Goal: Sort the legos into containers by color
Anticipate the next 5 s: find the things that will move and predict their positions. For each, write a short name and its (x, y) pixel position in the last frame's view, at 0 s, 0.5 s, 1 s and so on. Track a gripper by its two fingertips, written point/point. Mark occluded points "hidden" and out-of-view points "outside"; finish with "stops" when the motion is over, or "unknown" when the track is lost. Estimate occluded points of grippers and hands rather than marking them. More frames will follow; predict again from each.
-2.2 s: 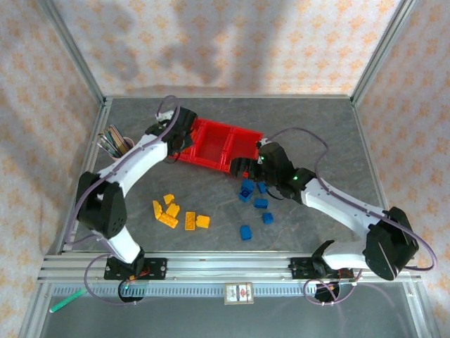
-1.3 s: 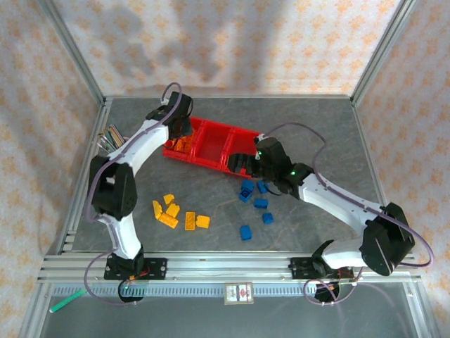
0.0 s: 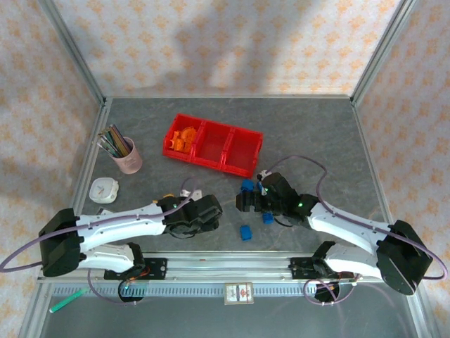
robot's left gripper: (196, 224)/(212, 221) (200, 229)/(217, 226) (202, 211)/(219, 208) (206, 204)/(219, 202) (206, 202)/(214, 200) (203, 142)/(211, 141) (208, 135)/(217, 134) (201, 133)/(214, 131) (183, 185)/(197, 183) (179, 214)/(194, 212) (184, 218)/(196, 217)
robot's right gripper: (239, 200)/(260, 199) (240, 199)/(261, 198) (242, 195)/(264, 195) (245, 191)/(267, 193) (245, 191)/(266, 193) (249, 167)/(269, 174) (250, 161)/(270, 168) (248, 162)/(268, 169) (234, 189)/(255, 190) (234, 199)/(255, 199) (234, 197)/(255, 197)

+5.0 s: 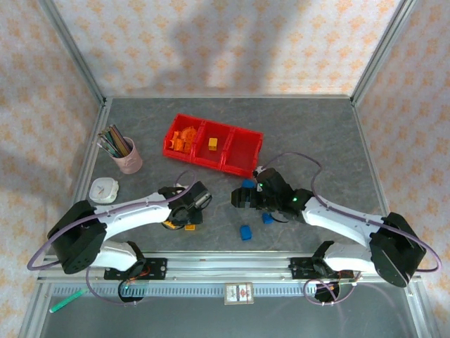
long yellow brick: (190, 220) hidden hidden (215, 145) (218, 146) stops
robot's left gripper: (184, 218)/(196, 217) (186, 215)/(195, 214) (198, 160)/(207, 160) (210, 135)/(218, 135) (211, 133)/(222, 134) (195, 135)/(207, 134) (173, 175)/(185, 173) (163, 190)/(178, 186) (160, 193)/(174, 188) (164, 196)/(176, 192) (168, 191)/(176, 188)
robot's right gripper: (234, 197)/(255, 197) (234, 196)/(256, 196) (246, 167)/(268, 172) (250, 166)/(271, 171) (248, 166)/(269, 172) (244, 167)/(265, 171) (225, 193)/(247, 191) (218, 201)/(239, 199) (218, 200)/(240, 198) (219, 201)/(241, 198) (219, 195)/(241, 194)

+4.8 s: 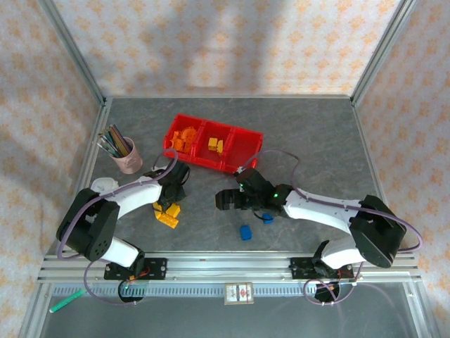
curved yellow brick: (157, 209) (157, 209) (157, 209) (157, 209) (157, 209) (157, 209) (157, 209) (157, 209) hidden (161, 194) (196, 162)
robot's left gripper: (167, 197)/(175, 194) (177, 160)/(185, 158) (210, 131)/(218, 131) (209, 132)/(217, 132) (205, 127)/(216, 127) (170, 155)/(184, 153) (147, 198)/(161, 192) (147, 209)/(159, 203) (154, 208)/(161, 204) (156, 196)/(160, 193) (188, 147)/(193, 145)
robot's right gripper: (219, 200)/(241, 198) (233, 176)/(256, 179) (247, 165)/(269, 171) (249, 165)/(270, 171) (246, 164)/(267, 170) (226, 181)/(248, 181) (209, 206)/(230, 201) (208, 204)/(230, 199) (208, 204)/(230, 198) (210, 198)/(232, 194) (237, 164)/(259, 169)

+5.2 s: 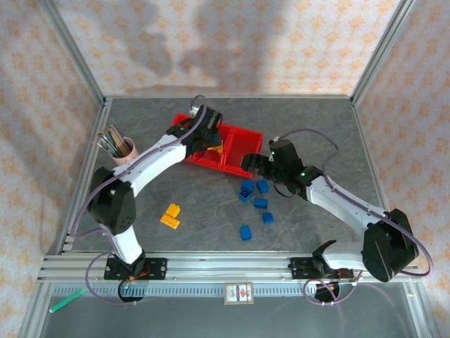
small yellow brick: (216, 144) (214, 146) (210, 149) (207, 155) (207, 155) (207, 155) (207, 155) (207, 155) hidden hidden (204, 154)
curved yellow brick: (214, 146) (218, 143) (219, 139) (219, 137) (219, 137) (219, 137) (219, 137) (219, 137) (219, 137) hidden hidden
yellow sloped brick: (173, 210) (173, 210) (173, 210) (173, 210) (173, 210) (174, 211) (177, 215) (178, 216) hidden hidden (214, 155)
robot's left gripper: (207, 136)/(212, 135) (224, 132)/(229, 132) (218, 126)/(227, 127) (193, 143)/(204, 142) (165, 193)/(180, 190) (166, 205)/(183, 201) (174, 210)/(185, 207) (179, 199)/(187, 197) (205, 143)/(212, 142) (209, 143)/(219, 142) (201, 137)/(213, 136)
robot's right gripper: (245, 162)/(266, 168) (248, 163)/(269, 169) (249, 163)/(270, 170) (240, 171)/(261, 174) (215, 204)/(236, 199) (209, 210)/(230, 204) (209, 209)/(231, 203) (211, 201)/(233, 196) (235, 166)/(257, 170) (240, 166)/(262, 170) (236, 170)/(258, 172)

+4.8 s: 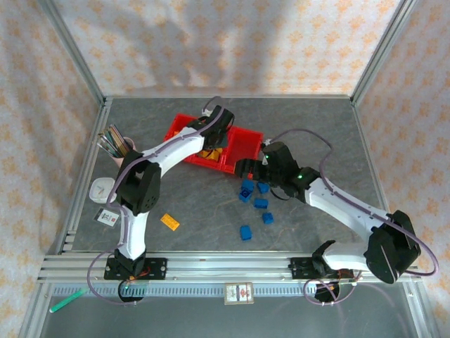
flat yellow lego plate: (169, 222) (169, 222) (169, 222) hidden hidden hidden hidden hidden (208, 149) hidden hidden
robot's left gripper: (208, 140)/(220, 139) (179, 160)/(193, 156) (157, 213)/(172, 204) (163, 226)/(178, 217) (167, 226)/(179, 219) (169, 225)/(176, 221) (182, 199)/(189, 195) (200, 146)/(208, 144) (205, 137)/(217, 136) (201, 135)/(216, 134) (204, 166)/(225, 163)
robot's right gripper: (238, 168)/(260, 171) (224, 182)/(246, 180) (208, 206)/(229, 199) (208, 206)/(229, 200) (208, 206)/(229, 200) (208, 206)/(229, 200) (219, 187)/(241, 185) (244, 168)/(266, 172) (249, 169)/(272, 174) (253, 172)/(277, 177) (257, 183)/(279, 186)

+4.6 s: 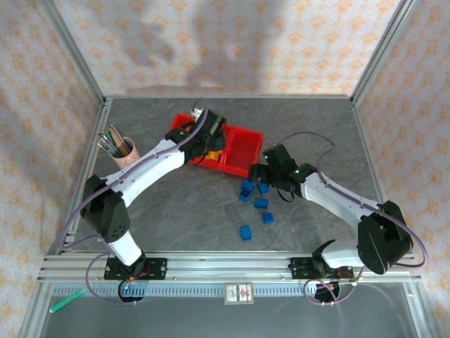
blue brick: (262, 186) hidden hidden hidden hidden hidden (235, 151) stops
robot's left gripper: (203, 139)/(218, 138) (205, 167)/(227, 165) (209, 169)/(234, 165) (210, 168)/(234, 164) (204, 158)/(228, 152) (186, 159)/(209, 151) (184, 161)/(207, 153) (189, 167)/(212, 161) (193, 182)/(216, 177) (190, 182)/(213, 176) (189, 182)/(212, 176)
robot's right gripper: (254, 174)/(278, 178) (257, 185)/(279, 187) (262, 186)/(276, 187) (265, 184)/(271, 184) (257, 158)/(264, 159) (240, 150)/(247, 150) (235, 144)/(245, 143) (241, 162)/(257, 162) (238, 187)/(257, 190) (237, 190)/(252, 193) (241, 191)/(249, 192)

